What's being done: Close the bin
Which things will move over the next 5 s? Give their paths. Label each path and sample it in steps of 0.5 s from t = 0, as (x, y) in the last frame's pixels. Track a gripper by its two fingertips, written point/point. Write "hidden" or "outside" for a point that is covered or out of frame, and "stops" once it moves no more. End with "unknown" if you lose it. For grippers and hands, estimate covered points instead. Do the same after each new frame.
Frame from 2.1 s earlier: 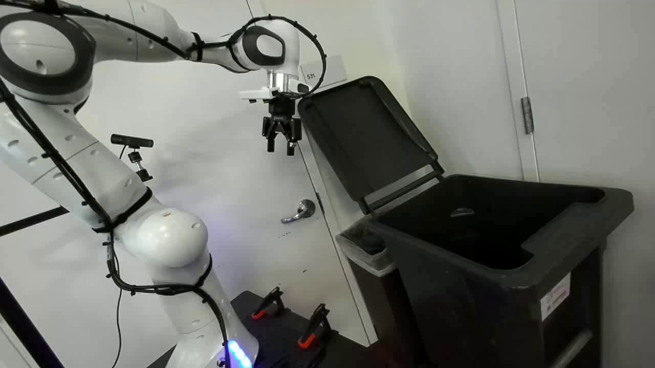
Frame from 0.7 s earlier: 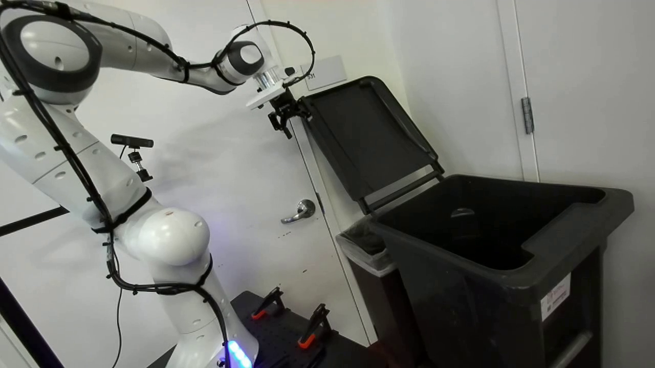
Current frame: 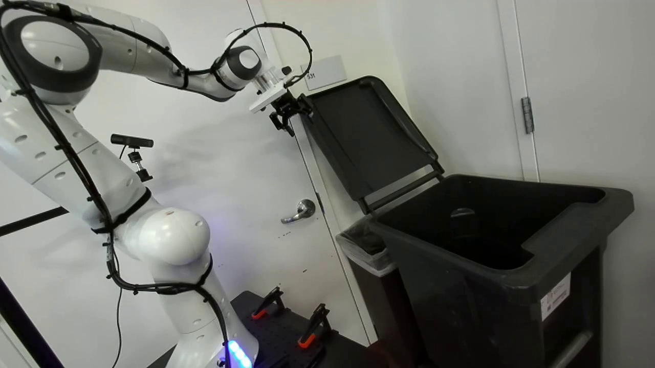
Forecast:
gripper: (314, 124)/(295, 135) (320, 120)/(302, 133) (310, 120)/(294, 133) (313, 119)/(297, 132) (319, 116)/(305, 130) (319, 116)/(305, 130) (320, 115)/(306, 128) (322, 116)/(308, 128) (321, 119)/(312, 126) (317, 123)/(315, 124) (319, 117)/(318, 118)

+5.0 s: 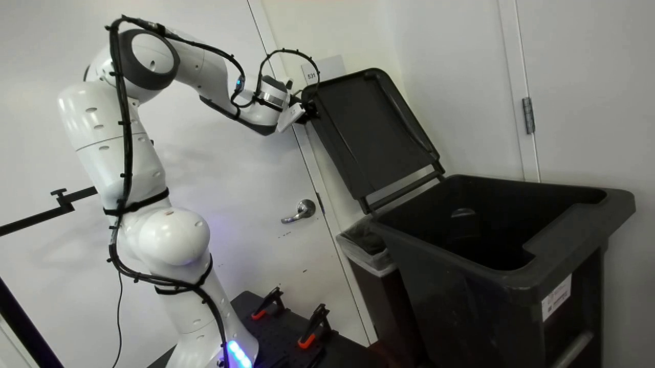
black bin lid: (372, 135) (376, 126) (382, 121) (384, 119) (392, 116) (397, 115) (401, 115) (406, 115) (417, 116) (427, 119) (436, 123)
gripper: (319, 117)/(318, 118) (325, 106)/(324, 107) (335, 100)/(333, 101) (338, 101)/(336, 101) (346, 99)/(344, 100) (357, 99)/(355, 100) (361, 101)/(358, 101) (364, 101)/(361, 101) (376, 106)/(373, 106) (388, 113)/(385, 112) (396, 120)/(393, 118)

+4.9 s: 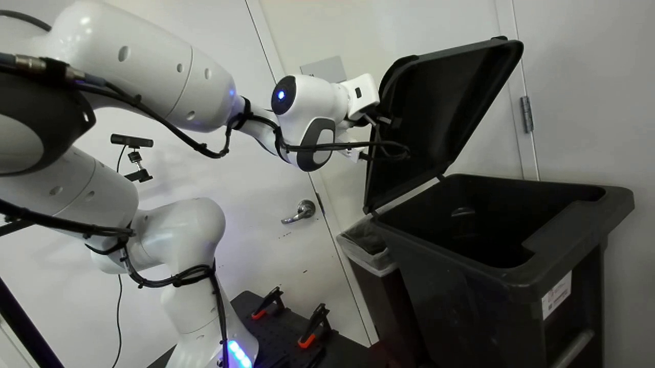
black bin lid: (433, 122) (442, 127) (443, 129) (456, 137) (473, 153) (484, 169) (486, 171) (486, 170) (483, 166) (479, 163) (485, 177)
gripper: (393, 118)/(391, 116) (404, 127)/(401, 125) (403, 129)/(401, 128) (415, 142)/(413, 140) (435, 169)/(433, 166) (446, 187)/(444, 184) (449, 194)/(448, 191) (450, 192)/(448, 188) (456, 201)/(443, 178) (453, 210)/(439, 176) (441, 217)/(432, 182)

